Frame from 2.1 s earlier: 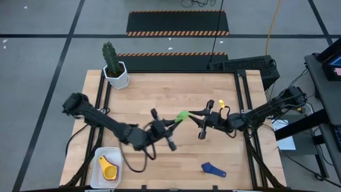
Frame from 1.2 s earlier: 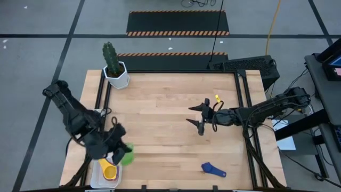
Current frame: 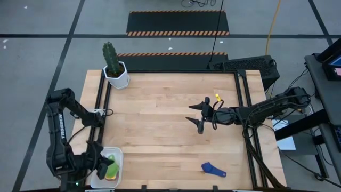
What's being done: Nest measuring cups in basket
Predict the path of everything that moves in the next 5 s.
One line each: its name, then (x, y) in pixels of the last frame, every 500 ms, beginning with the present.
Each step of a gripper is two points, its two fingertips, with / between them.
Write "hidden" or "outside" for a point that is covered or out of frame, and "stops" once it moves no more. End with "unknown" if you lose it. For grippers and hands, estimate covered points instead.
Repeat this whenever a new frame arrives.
robot's left gripper: (114, 162)/(114, 162) (113, 165)/(113, 165) (113, 166)/(113, 166) (110, 163)/(111, 163) (109, 160)/(111, 162) (115, 156)/(116, 159) (125, 149)/(127, 152) (129, 137)/(130, 140) (141, 170)/(141, 174) (141, 179)/(141, 183) (131, 169)/(131, 182)
robot's right gripper: (185, 117)/(188, 107) (186, 117)/(188, 107) (186, 117)/(188, 107) (186, 117)/(188, 107) (186, 117)/(188, 107) (173, 137)/(174, 127) (148, 168)/(148, 156) (142, 182)/(140, 174) (159, 163)/(159, 160) (180, 143)/(180, 139) (189, 135)/(189, 129)

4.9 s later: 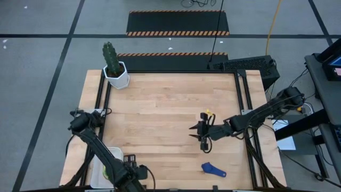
robot's left gripper: (134, 171)/(134, 182) (128, 168)/(128, 182) (126, 167)/(126, 178) (126, 168)/(126, 175) (124, 167)/(125, 173) (118, 162)/(120, 167) (116, 164)/(118, 166) (117, 163)/(120, 164) (115, 164)/(125, 169) stops
robot's right gripper: (189, 135)/(189, 129) (189, 135)/(189, 129) (189, 135)/(189, 129) (189, 135)/(189, 130) (189, 135)/(189, 130) (188, 135)/(188, 130) (189, 137)/(188, 132) (177, 147)/(176, 141) (170, 156)/(168, 150) stops

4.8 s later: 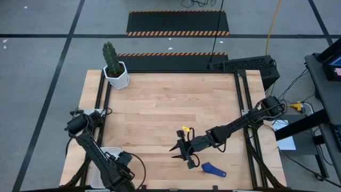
robot's left gripper: (114, 161)/(121, 167) (115, 163)/(122, 169) (116, 164)/(119, 166) (116, 164)/(116, 164) (114, 164)/(114, 164) (114, 165)/(117, 167) (121, 161)/(125, 164) (118, 166)/(120, 167) (116, 165)/(116, 165) (110, 167)/(110, 167) (127, 158)/(127, 158)
robot's right gripper: (171, 157)/(169, 151) (171, 157)/(169, 151) (171, 157)/(170, 151) (171, 158)/(170, 152) (171, 158)/(170, 152) (171, 158)/(170, 152) (171, 158)/(170, 152) (172, 157)/(170, 152) (172, 159)/(170, 153) (172, 159)/(170, 153) (180, 156)/(178, 150)

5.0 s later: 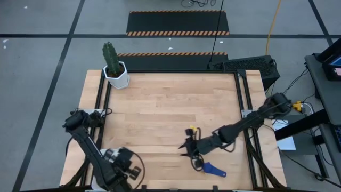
blue measuring cup: (213, 170) (213, 170) (213, 170) (213, 170) (212, 168) (208, 162) (198, 149) (190, 144) hidden (176, 138) (184, 136)
robot's left gripper: (127, 158)/(127, 158) (154, 144)/(154, 145) (171, 147)/(171, 148) (176, 152)/(177, 153) (177, 151)/(177, 152) (179, 146)/(179, 147) (187, 148)/(188, 153) (192, 142)/(193, 151) (191, 140)/(192, 144) (181, 136)/(181, 136) (190, 134)/(190, 134)
robot's right gripper: (180, 156)/(178, 150) (218, 169)/(216, 163) (230, 181)/(227, 175) (224, 178)/(220, 173) (222, 172)/(221, 171) (219, 169)/(219, 169) (208, 152)/(208, 152) (196, 146)/(196, 146) (192, 141)/(192, 141) (190, 137)/(189, 133) (185, 141)/(184, 133)

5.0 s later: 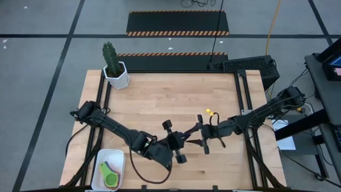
blue measuring cup: (184, 136) (193, 136) (196, 136) (197, 136) (192, 137) (191, 138) (181, 140) (153, 152) (127, 169) (117, 177) (117, 178)
robot's left gripper: (190, 134)/(190, 134) (204, 136)/(204, 136) (205, 137)/(206, 138) (201, 137)/(203, 142) (195, 133)/(197, 140) (193, 131)/(195, 137) (190, 140)/(190, 140) (159, 148)/(159, 149) (131, 167)/(131, 167) (118, 173)/(118, 173) (120, 174)/(120, 174)
robot's right gripper: (185, 141)/(184, 133) (188, 143)/(186, 134) (189, 142)/(189, 139) (189, 141)/(189, 141) (188, 143)/(188, 143) (187, 143)/(187, 143) (188, 144)/(187, 143) (188, 146)/(187, 141) (188, 145)/(187, 140) (189, 147)/(188, 143) (189, 147)/(188, 143)

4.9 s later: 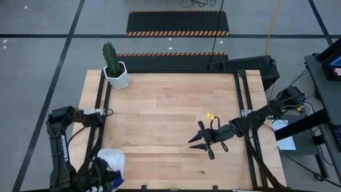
green measuring cup: (109, 175) (109, 175) (109, 175) (109, 175) (108, 176) (107, 176) (106, 177) (105, 177) (103, 176) stops
blue measuring cup: (117, 179) (118, 172) (117, 167) (113, 173) (110, 175) (108, 174) (107, 174) stops
robot's left gripper: (120, 174)/(120, 175) (119, 155)/(119, 156) (120, 162)/(120, 162) (117, 166)/(117, 166) (114, 168)/(114, 168) (112, 168)/(112, 169) (109, 164)/(110, 167) (106, 163)/(108, 166) (104, 165)/(106, 167) (108, 164)/(108, 164) (110, 166)/(110, 166)
robot's right gripper: (189, 147)/(188, 143) (186, 143)/(185, 139) (165, 156)/(164, 151) stops

